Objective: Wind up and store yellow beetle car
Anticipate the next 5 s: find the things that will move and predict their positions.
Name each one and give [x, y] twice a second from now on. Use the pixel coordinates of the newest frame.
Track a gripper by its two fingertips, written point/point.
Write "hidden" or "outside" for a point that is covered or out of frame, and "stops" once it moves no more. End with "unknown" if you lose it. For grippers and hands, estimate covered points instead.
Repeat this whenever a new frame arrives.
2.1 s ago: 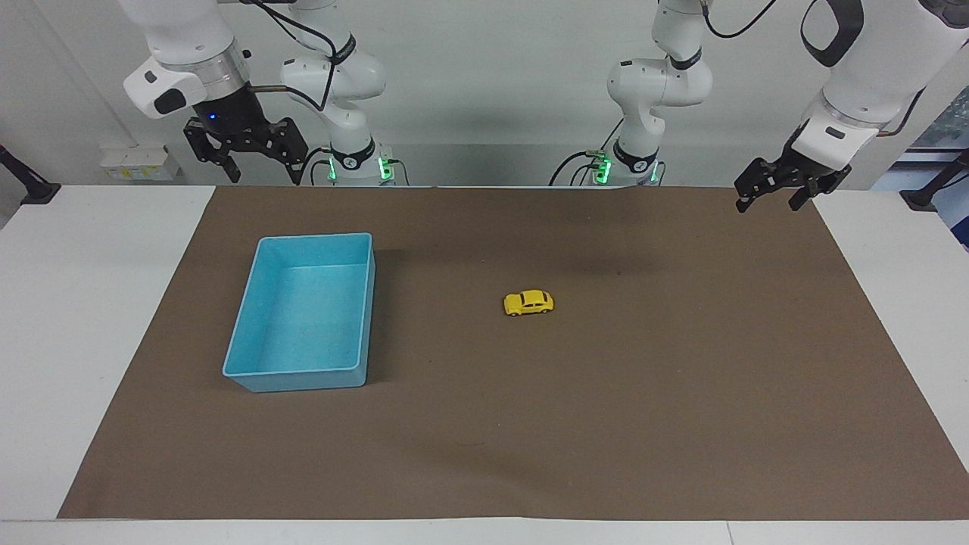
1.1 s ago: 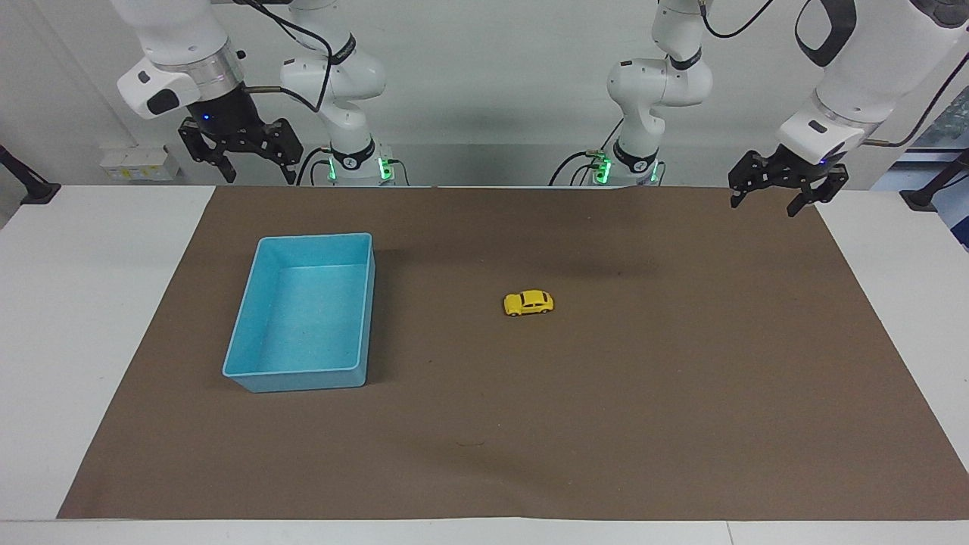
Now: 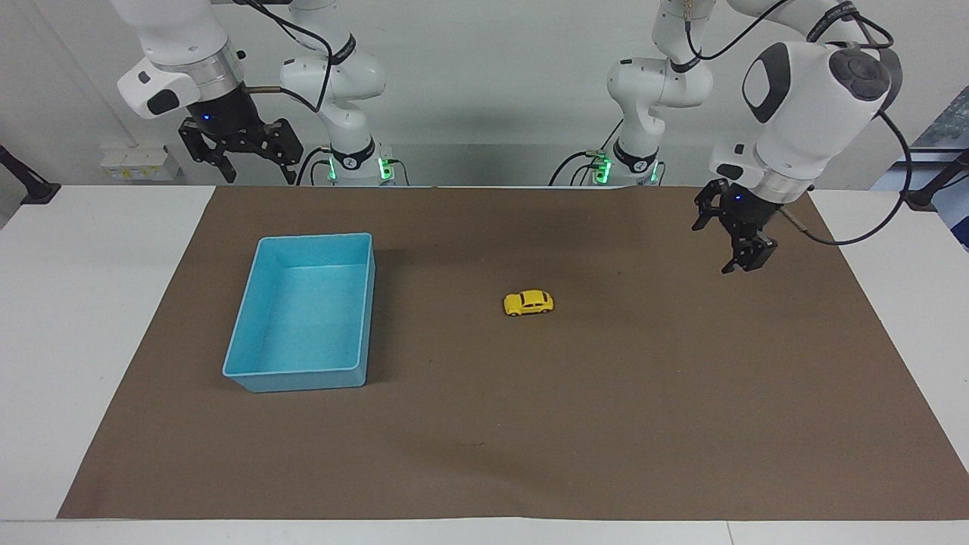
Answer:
yellow beetle toy car: [528, 303] [528, 303] [528, 303] [528, 303] [528, 303] [528, 303] [528, 303] [528, 303] [540, 304] [563, 306] [593, 307]
robot's left gripper: [700, 229]/[728, 269] [640, 254]/[658, 293] [568, 284]/[578, 319] [537, 289]/[552, 320] [522, 291]/[538, 321] [522, 287]/[537, 318] [523, 294]/[530, 309] [525, 294]/[531, 309] [535, 296]/[541, 311] [560, 297]/[565, 313] [589, 298]/[595, 314]

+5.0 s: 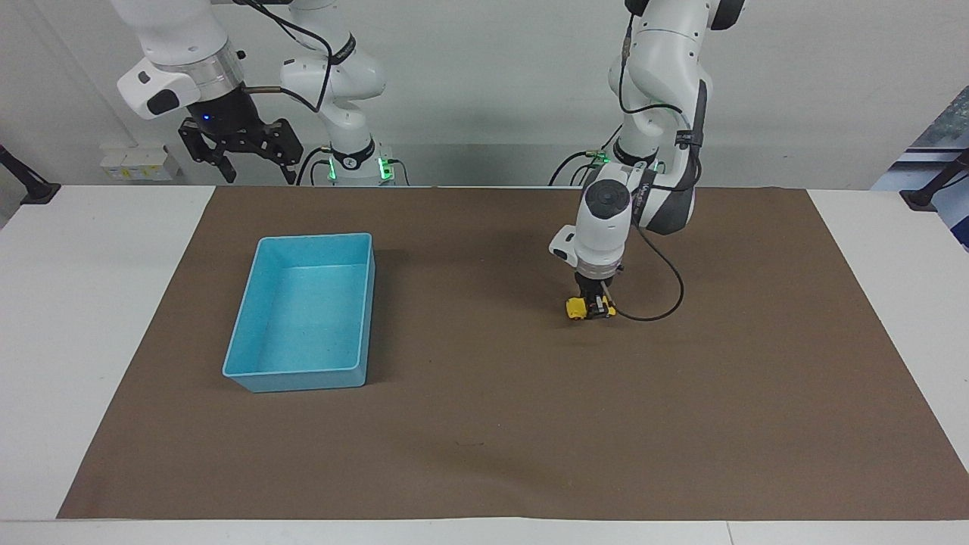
yellow beetle toy car: [591, 307] [624, 309] [609, 309] [448, 319] [399, 322] stops
robot's left gripper: [587, 298]/[593, 314] [623, 298]/[629, 315] [636, 290]/[649, 323] [666, 285]/[698, 319] [709, 281]/[767, 293] [732, 260]/[789, 259] [738, 233]/[790, 230] stops
robot's right gripper: [234, 178]/[290, 179] [234, 178]/[290, 179] [235, 178]/[291, 180] [243, 179]/[298, 180] [277, 185]/[333, 173] [319, 187]/[363, 159] [354, 236]/[370, 197] [385, 270]/[390, 231] [387, 291]/[388, 255] [392, 320]/[394, 287] [393, 335]/[395, 306]

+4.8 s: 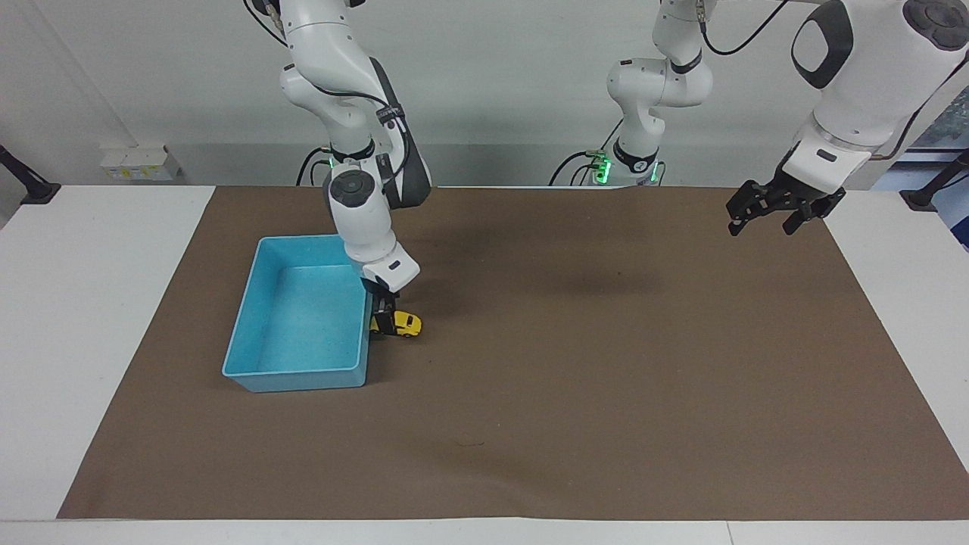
yellow beetle toy car: [395, 322] [402, 323] [408, 322] [407, 308] [375, 298] [338, 300] [323, 305] [320, 312] [325, 316] stops
robot's right gripper: [392, 332]/[394, 299] [394, 331]/[395, 315] [409, 329]/[411, 312] [406, 315]/[407, 298] [376, 303]/[378, 284] [330, 309]/[333, 290] [315, 309]/[318, 291] [316, 319]/[319, 302] [321, 324]/[323, 307] [315, 327]/[322, 291] [292, 299]/[313, 260]

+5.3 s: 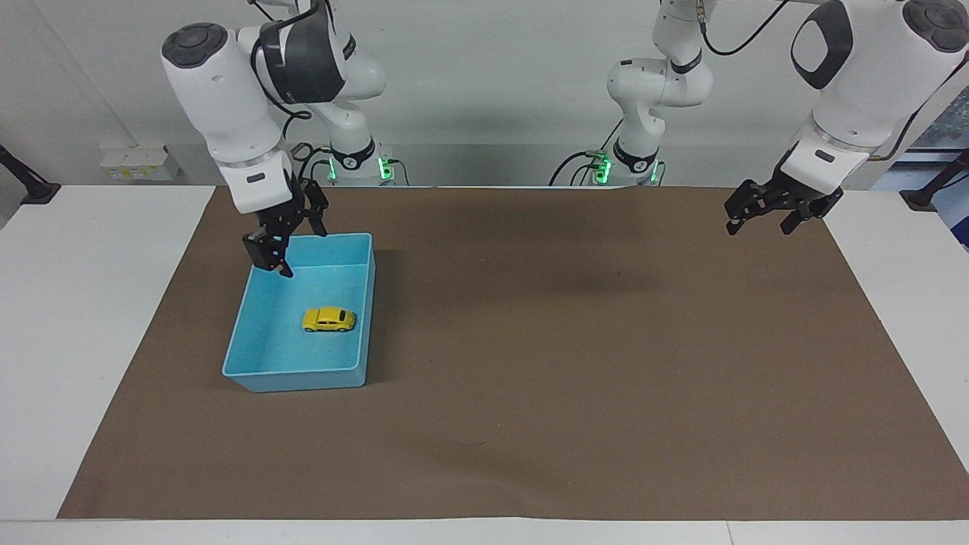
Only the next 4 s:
robot's right gripper: [289, 273]/[320, 236] [293, 255]/[330, 221] [253, 232]/[303, 204] [244, 196]/[300, 191] [236, 182]/[292, 186] stops

